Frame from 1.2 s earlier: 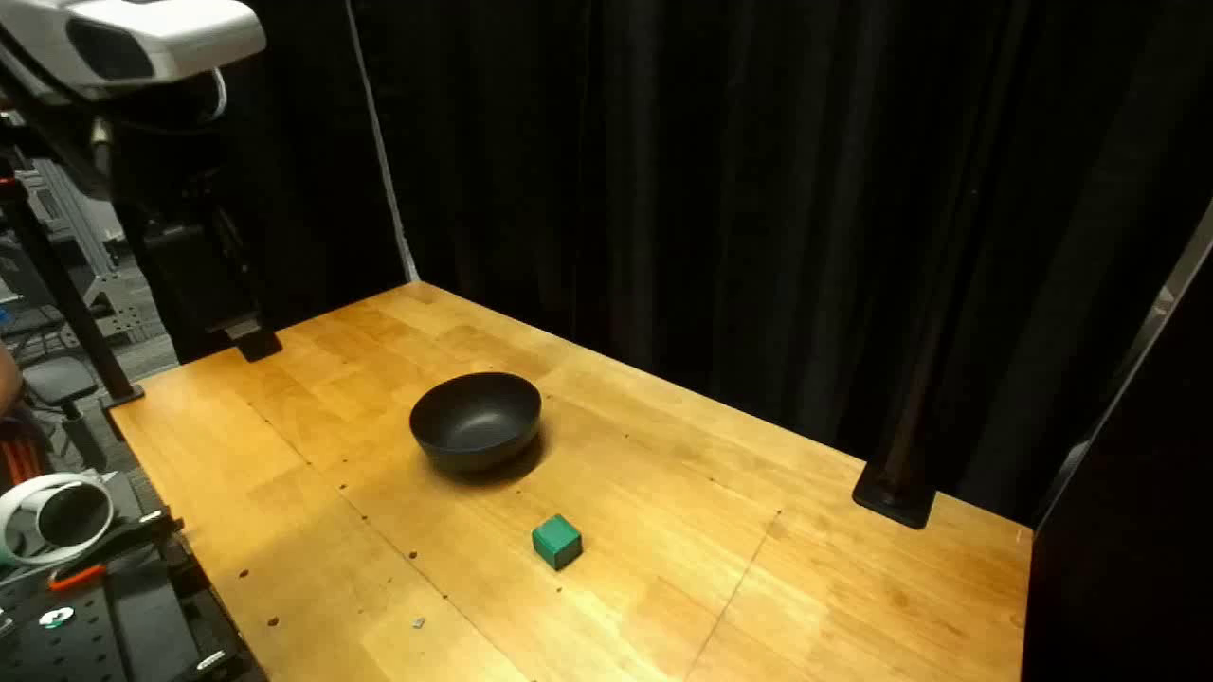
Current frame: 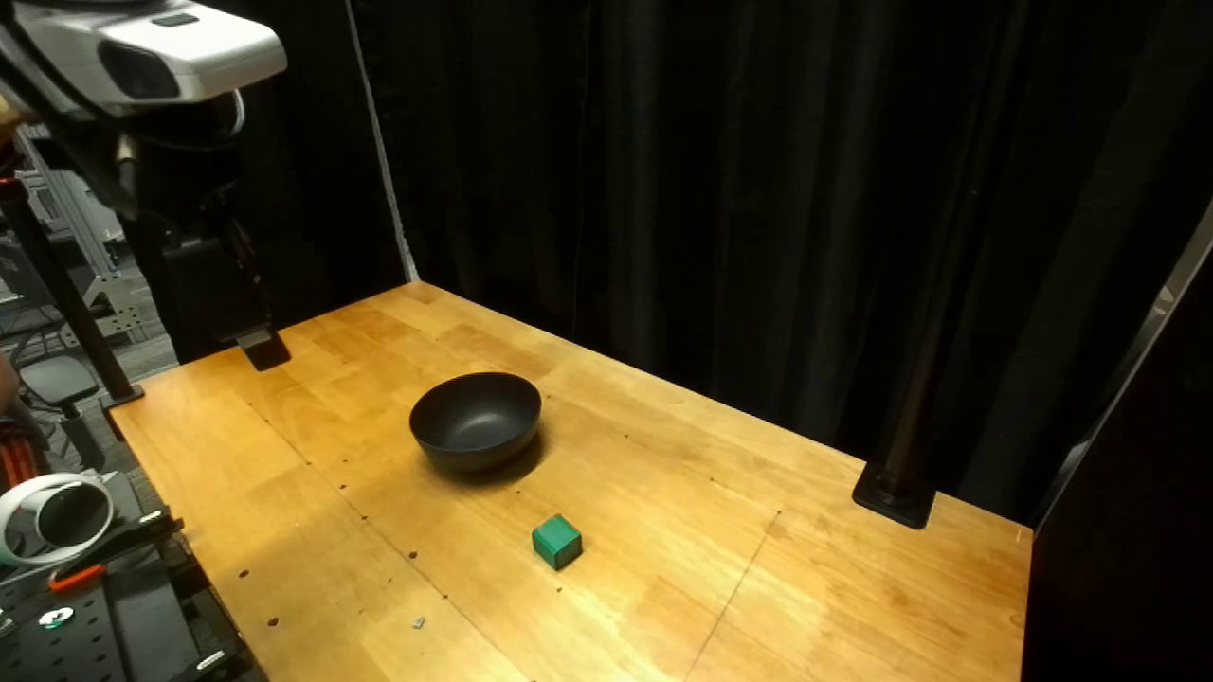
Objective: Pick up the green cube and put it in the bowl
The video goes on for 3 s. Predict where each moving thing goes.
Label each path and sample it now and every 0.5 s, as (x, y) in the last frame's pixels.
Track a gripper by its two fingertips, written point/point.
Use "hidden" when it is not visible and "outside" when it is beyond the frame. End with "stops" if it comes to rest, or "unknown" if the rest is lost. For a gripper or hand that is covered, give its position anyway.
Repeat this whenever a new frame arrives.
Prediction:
green cube: (557, 542) hidden hidden hidden (557, 543) (538, 529) (474, 439)
gripper: (277, 363)/(264, 307) (414, 426)/(394, 371) (514, 514)/(492, 457) (578, 572)/(555, 512) (572, 576)/(559, 532) (570, 560)/(566, 527) (478, 454)/(482, 424)

